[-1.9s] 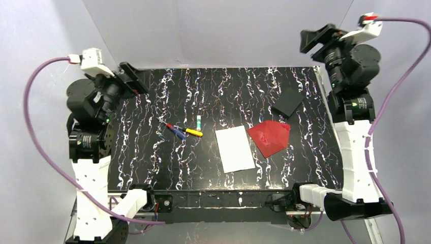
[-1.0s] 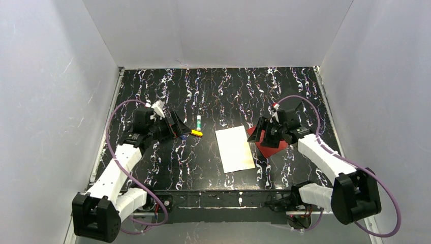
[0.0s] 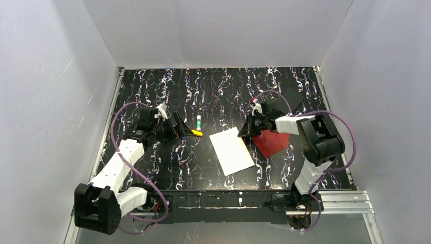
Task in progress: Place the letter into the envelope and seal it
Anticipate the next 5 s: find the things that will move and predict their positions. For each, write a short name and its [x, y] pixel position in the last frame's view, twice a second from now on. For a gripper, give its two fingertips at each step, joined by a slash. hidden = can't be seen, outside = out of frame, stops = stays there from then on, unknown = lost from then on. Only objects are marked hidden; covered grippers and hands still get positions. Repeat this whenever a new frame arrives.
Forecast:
cream paper letter: [232, 151] [229, 119] [225, 83] [222, 62] [220, 60] [220, 64] [221, 67] [220, 73] [220, 82] [219, 93] [216, 103]
robot's left gripper: [179, 142]/[193, 133] [179, 128]/[193, 120] [187, 91]/[197, 86] [199, 80]/[204, 72] [206, 72]/[206, 71] [205, 74]/[205, 73] [205, 78]/[204, 76] [205, 76]/[205, 76] [207, 74]/[207, 73] [205, 86]/[205, 86] [205, 92]/[205, 92]
robot's right gripper: [238, 135]/[238, 135] [234, 98]/[234, 98] [237, 63]/[237, 63] [242, 46]/[242, 46] [240, 43]/[240, 43] [237, 50]/[237, 53] [237, 52]/[237, 52] [236, 56]/[236, 56] [234, 86]/[233, 79] [235, 73]/[239, 67] [227, 97]/[226, 88]

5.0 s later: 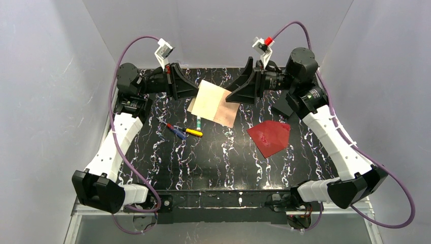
cream paper letter: [216, 104] [213, 107] [216, 97] [234, 83] [223, 97] [219, 105] [217, 104] [216, 93] [217, 82] [216, 78] [231, 83]
robot's left gripper: [205, 92]/[205, 92] [204, 95]/[204, 95] [197, 83]/[197, 86] [175, 82]/[181, 77] [210, 93]/[215, 102] [212, 97]/[214, 105] [214, 103]/[214, 104] [213, 95]/[213, 95] [214, 79]/[214, 79] [214, 76]/[214, 76] [211, 80]/[215, 81]
robot's right gripper: [226, 98]/[225, 89] [224, 101]/[224, 100] [224, 91]/[224, 91] [237, 78]/[237, 78] [222, 90]/[222, 90] [217, 93]/[217, 93] [217, 92]/[217, 92] [224, 89]/[234, 86] [224, 76]/[226, 78] [222, 73]/[222, 73] [222, 74]/[222, 74]

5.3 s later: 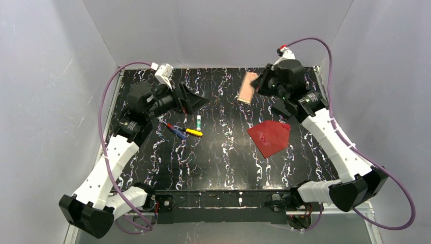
cream paper letter: [248, 88] [298, 125] [290, 141] [273, 143] [257, 136] [245, 128] [235, 127] [230, 131] [227, 132] stops
red envelope: [270, 137] [270, 137] [270, 137] [251, 136] [227, 133] [223, 133] [223, 133] stops
robot's left gripper: [195, 96]/[208, 99] [189, 118]/[204, 119] [200, 136]/[213, 132] [204, 138]/[217, 130] [203, 138]/[216, 130] [204, 141]/[214, 136] [206, 144]/[215, 141] stops
robot's right gripper: [251, 83]/[251, 83] [300, 119]/[300, 119] [291, 134]/[291, 134] [274, 139]/[274, 139] [260, 134]/[260, 134] [244, 118]/[244, 118] [237, 117]/[237, 117] [231, 126]/[231, 126] [229, 129]/[229, 129] [221, 132]/[221, 132] [221, 130]/[225, 131]

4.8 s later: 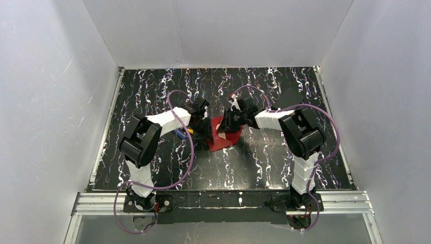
green and white glue stick: hidden hidden [194, 123] [194, 123] [194, 123] [194, 123] [194, 123] [194, 123] [194, 123] [198, 121] [218, 112]
small white glue cap: hidden hidden hidden hidden hidden [194, 117] [194, 117] [194, 117] hidden hidden [221, 105]
robot's left gripper: [207, 144]/[213, 143] [209, 143]/[215, 142] [213, 132]/[220, 130] [210, 134]/[219, 131] [213, 134]/[219, 132] [213, 134]/[219, 132] [210, 125]/[218, 124] [186, 122]/[197, 120] [189, 126]/[195, 125] [196, 126]/[198, 126] [219, 115]/[220, 115]
robot's right gripper: [217, 131]/[220, 132] [225, 130]/[228, 131] [228, 131]/[237, 132] [229, 130]/[233, 131] [226, 129]/[228, 130] [225, 126]/[229, 128] [240, 117]/[245, 119] [240, 120]/[246, 122] [240, 121]/[245, 122] [237, 119]/[244, 121] [219, 112]/[227, 115]

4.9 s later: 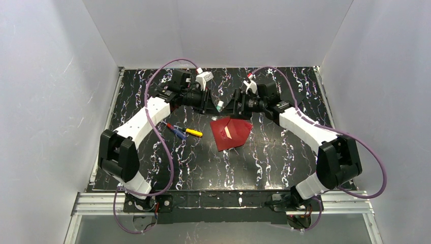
green and white glue stick: [218, 111] [218, 118] [217, 119] [216, 120] hidden hidden [209, 117] [209, 117] [208, 118] stops
small white glue cap: [221, 104] [222, 111] [222, 113] hidden hidden hidden [213, 113] [213, 113] hidden hidden hidden
robot's left gripper: [218, 114]/[219, 114] [219, 120]/[220, 121] [218, 121]/[219, 122] [217, 120]/[218, 121] [219, 118]/[220, 119] [216, 122]/[217, 124] [209, 123]/[210, 124] [210, 123]/[211, 124] [210, 124]/[211, 125] [210, 123]/[211, 125] [214, 122]/[214, 124]
robot's right gripper: [221, 113]/[229, 116] [220, 106]/[225, 109] [217, 109]/[223, 112] [217, 113]/[219, 114] [217, 109]/[219, 110] [217, 114]/[219, 115] [236, 96]/[236, 96] [215, 110]/[221, 114] [209, 114]/[212, 115] [211, 114]/[212, 114] [219, 113]/[219, 114]

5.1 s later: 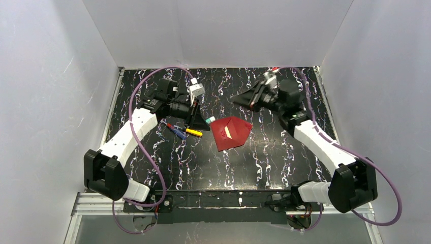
green and white glue stick: [208, 121] [208, 121] [207, 117] [207, 116] [208, 113] [209, 102] [210, 90] [210, 87] [210, 91] [208, 110] [208, 113]
robot's left gripper: [210, 127]/[211, 128] [208, 129]/[209, 130] [209, 121]/[210, 123] [209, 123]/[210, 124] [208, 122]/[209, 124] [213, 106]/[214, 107] [215, 95]/[216, 95] [216, 93]/[216, 93] [215, 92]/[217, 93] [214, 102]/[215, 102] [215, 105]/[215, 106]
robot's right gripper: [231, 99]/[231, 100] [249, 99]/[251, 100] [272, 130]/[274, 130] [271, 133]/[275, 133] [268, 133]/[278, 134] [257, 99]/[269, 103] [220, 79]/[224, 83] [209, 77]/[211, 80] [208, 83]/[209, 83] [206, 94]/[207, 94] [206, 90]/[214, 90]

